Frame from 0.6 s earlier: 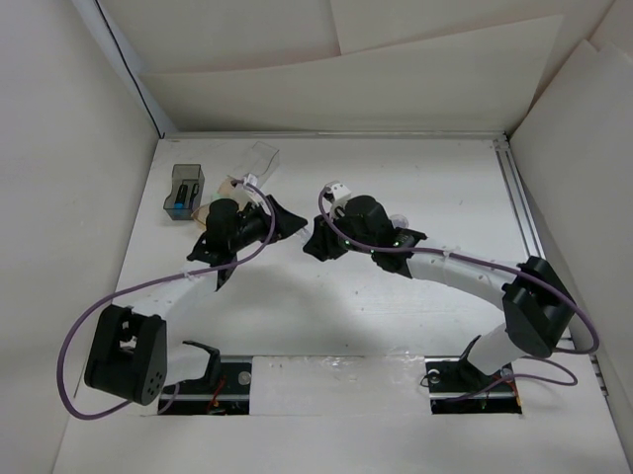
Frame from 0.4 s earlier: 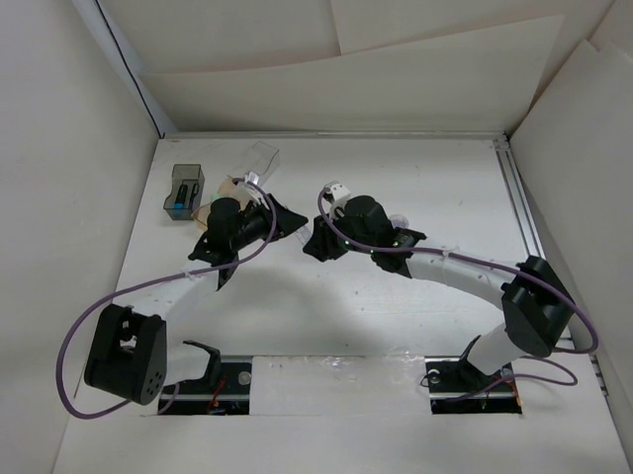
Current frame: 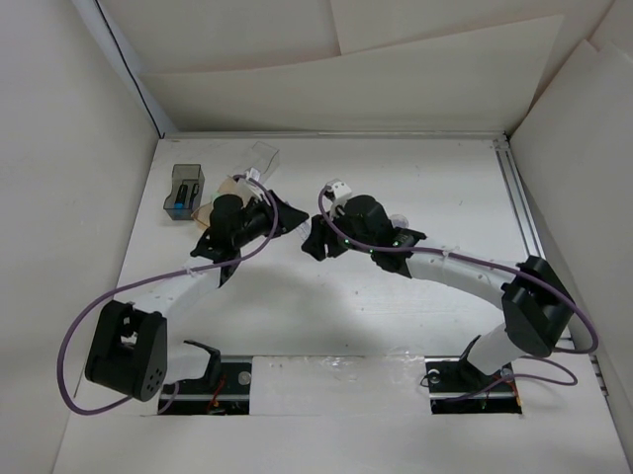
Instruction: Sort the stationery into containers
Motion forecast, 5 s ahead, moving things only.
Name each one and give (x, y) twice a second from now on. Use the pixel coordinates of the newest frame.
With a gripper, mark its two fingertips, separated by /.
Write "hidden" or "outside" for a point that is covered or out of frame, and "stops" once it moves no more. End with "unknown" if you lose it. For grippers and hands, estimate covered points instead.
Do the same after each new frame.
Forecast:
clear spray bottle with blue cap: (301, 226) (292, 186) (286, 154) hidden hidden hidden hidden hidden hidden (243, 171) (243, 171)
robot's left gripper: (300, 216)/(307, 214) (291, 190)/(299, 187) (265, 134)/(275, 130) (226, 130)/(237, 128) (230, 142)/(240, 142) (234, 151)/(244, 152) (238, 154)/(248, 155) (235, 150)/(260, 152) (253, 131)/(264, 131) (338, 155)/(363, 162) (381, 204)/(412, 218)
robot's right gripper: (302, 247)/(316, 239) (321, 226)/(344, 215) (352, 224)/(378, 219) (358, 215)/(385, 212) (359, 216)/(386, 214) (359, 216)/(386, 214) (359, 216)/(386, 214) (359, 216)/(386, 214) (362, 217)/(387, 214) (423, 203)/(443, 212) (445, 207)/(471, 227)

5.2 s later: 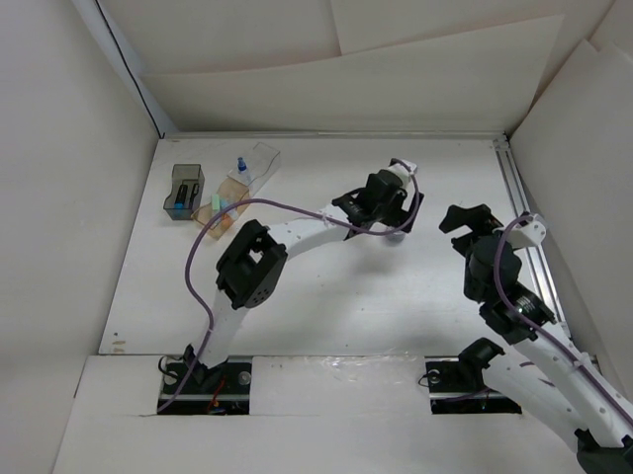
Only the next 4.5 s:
small clear round jar: (397, 228) hidden hidden hidden hidden hidden hidden hidden (261, 165) hidden
robot's left gripper: (383, 206)/(413, 220) (386, 222)/(409, 234) (378, 215)/(395, 223) (294, 127)/(314, 126) (252, 131)/(270, 127) (254, 144)/(272, 142) (253, 150)/(271, 148) (246, 150)/(278, 146) (242, 123)/(277, 117) (237, 122)/(275, 112)
robot's right gripper: (453, 206)/(477, 227) (446, 207)/(472, 226) (441, 207)/(467, 225) (433, 208)/(460, 223) (428, 209)/(456, 223) (425, 209)/(453, 223) (424, 208)/(452, 222) (423, 208)/(451, 221) (421, 209)/(450, 222) (435, 215)/(435, 215)

